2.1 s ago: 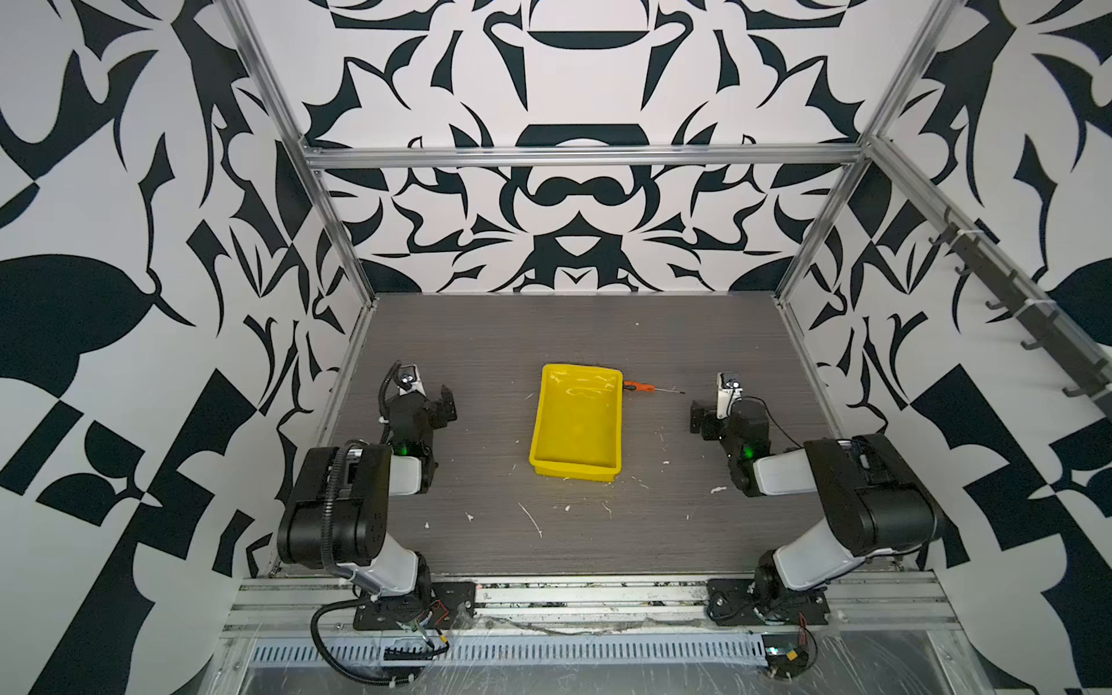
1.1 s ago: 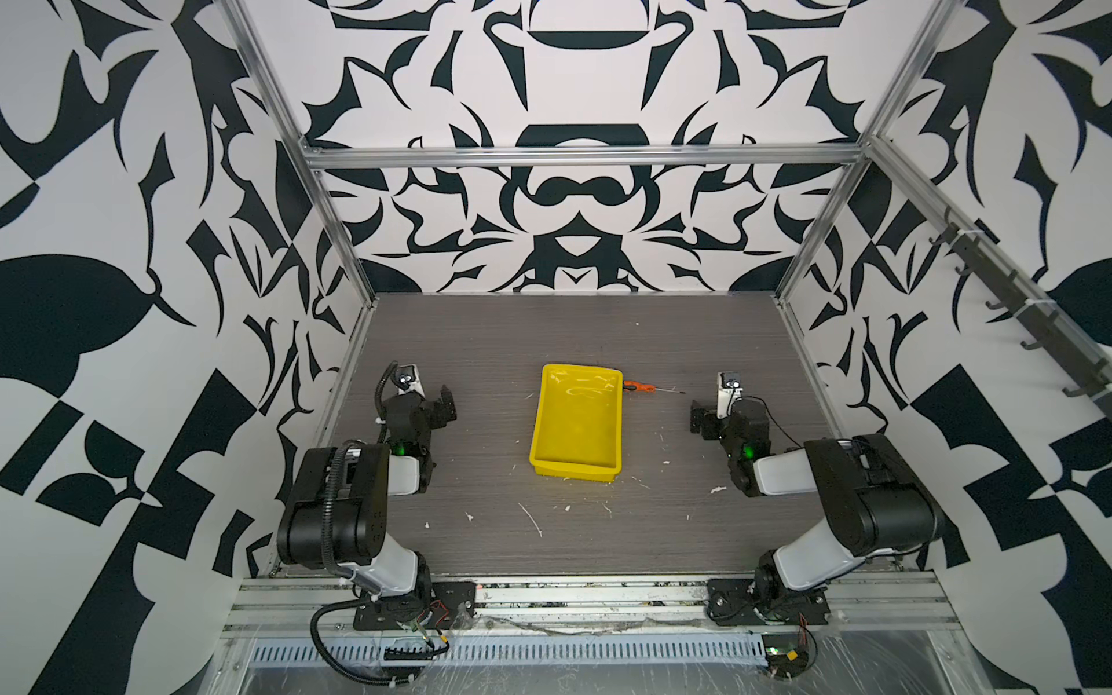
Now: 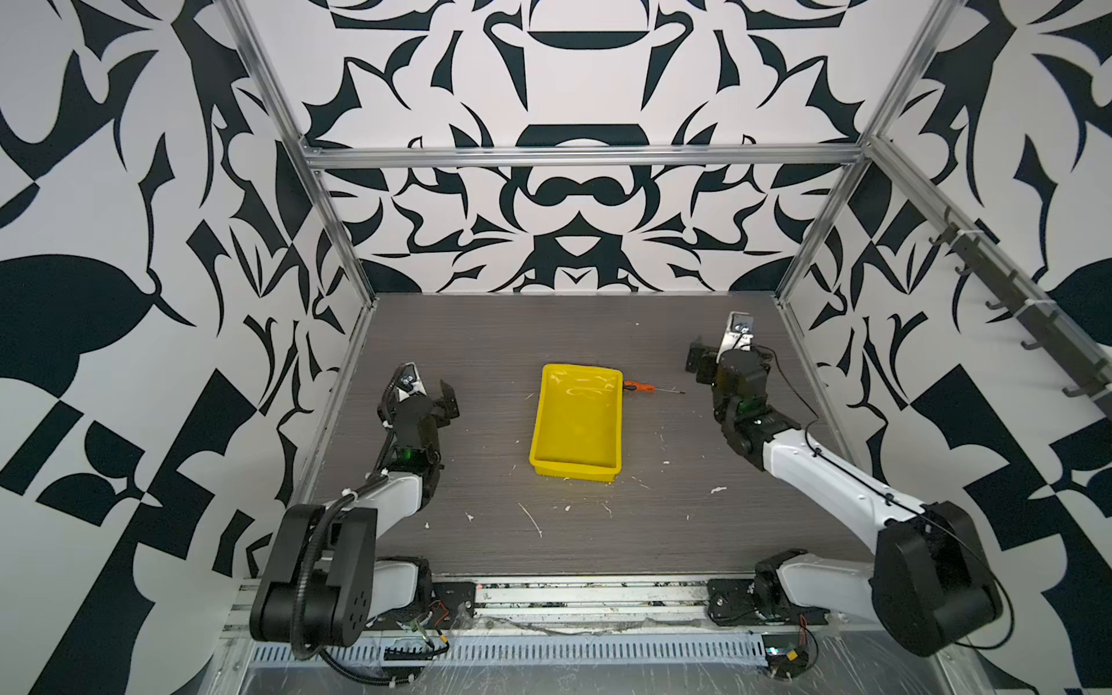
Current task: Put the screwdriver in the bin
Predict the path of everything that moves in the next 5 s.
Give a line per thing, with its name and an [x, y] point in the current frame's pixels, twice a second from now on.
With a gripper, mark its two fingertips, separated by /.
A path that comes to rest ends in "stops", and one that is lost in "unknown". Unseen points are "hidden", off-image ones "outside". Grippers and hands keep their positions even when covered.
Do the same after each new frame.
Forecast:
robot's left gripper: [395, 393]/[442, 382] [424, 371]/[474, 366] [424, 421]/[472, 408] [409, 462]/[452, 438] [409, 465]/[449, 438] [423, 465]/[463, 440] [426, 461]/[466, 438] [426, 459]/[466, 435] [428, 458]/[467, 435] [427, 457]/[466, 434] [421, 462]/[458, 434]
robot's right gripper: [700, 339]/[749, 346] [703, 385]/[745, 406] [671, 379]/[708, 395] [653, 385]/[683, 401] [658, 389]/[685, 405] [663, 394]/[685, 417] [658, 395]/[662, 403] [653, 381]/[658, 393] [643, 378]/[648, 390] [639, 384]/[642, 393] [647, 403]/[649, 406]

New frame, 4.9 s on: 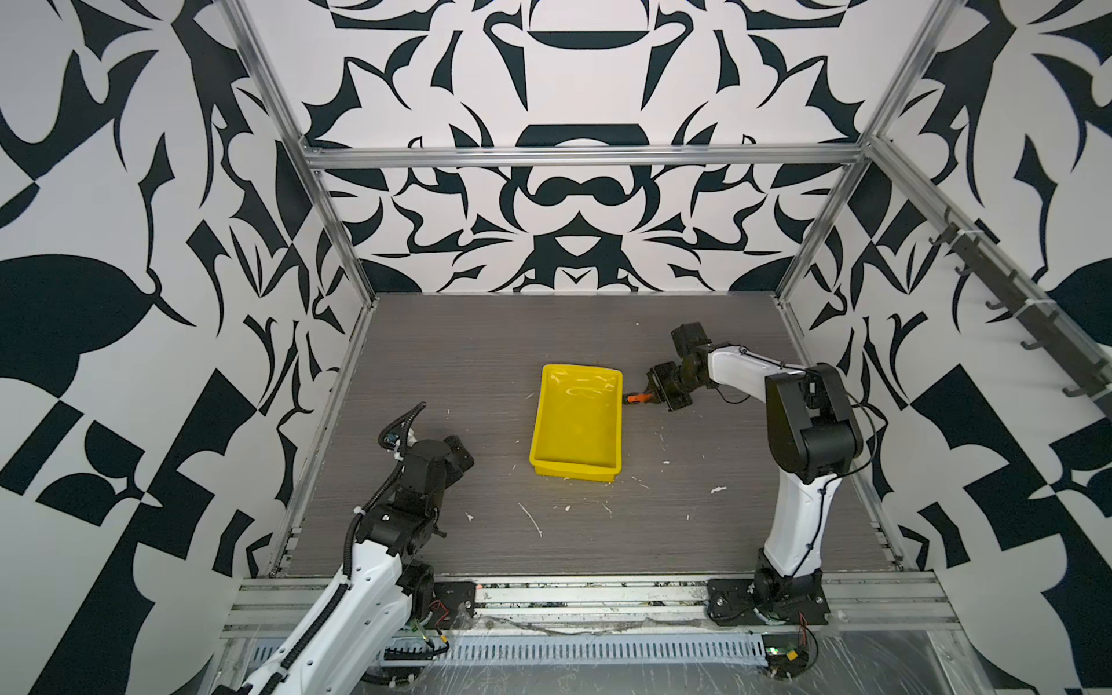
orange-handled screwdriver: [650, 396] [679, 423] [679, 439] [621, 416] [585, 426] [572, 428] stops
robot's left gripper: [419, 467]/[458, 439] [447, 382]/[481, 355] [482, 402]/[514, 379] [478, 394]/[509, 370] [475, 394]/[505, 369] [473, 397]/[504, 372] stops
robot's right gripper: [644, 399]/[646, 402] [680, 424]/[683, 426] [687, 443]/[690, 444] [618, 405]/[621, 405] [580, 421]/[583, 421] [572, 424]/[576, 425] [565, 423]/[577, 425] [595, 406]/[606, 408] [663, 396]/[686, 400] [693, 401]/[734, 402] [720, 405]/[758, 405]

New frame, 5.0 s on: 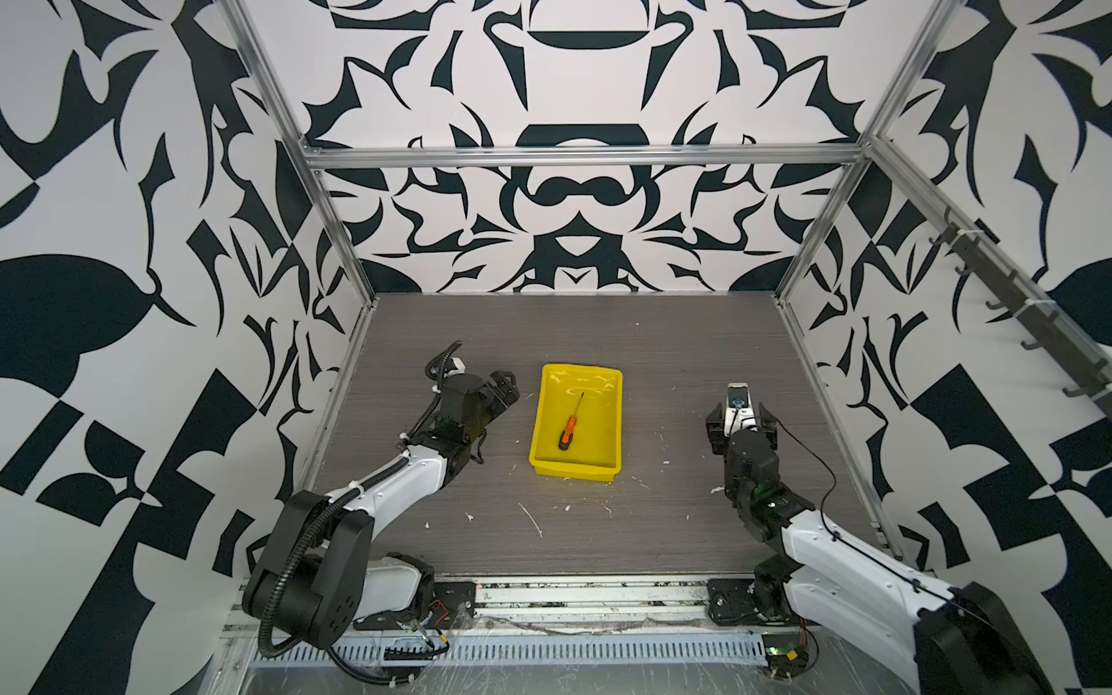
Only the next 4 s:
robot's left gripper: [481, 399]/[512, 375] [480, 399]/[511, 375] [480, 397]/[511, 373] [451, 374]/[495, 364] [418, 400]/[468, 395] [426, 402]/[475, 407] [422, 393]/[468, 394] [407, 390]/[452, 385] [393, 400]/[438, 390]

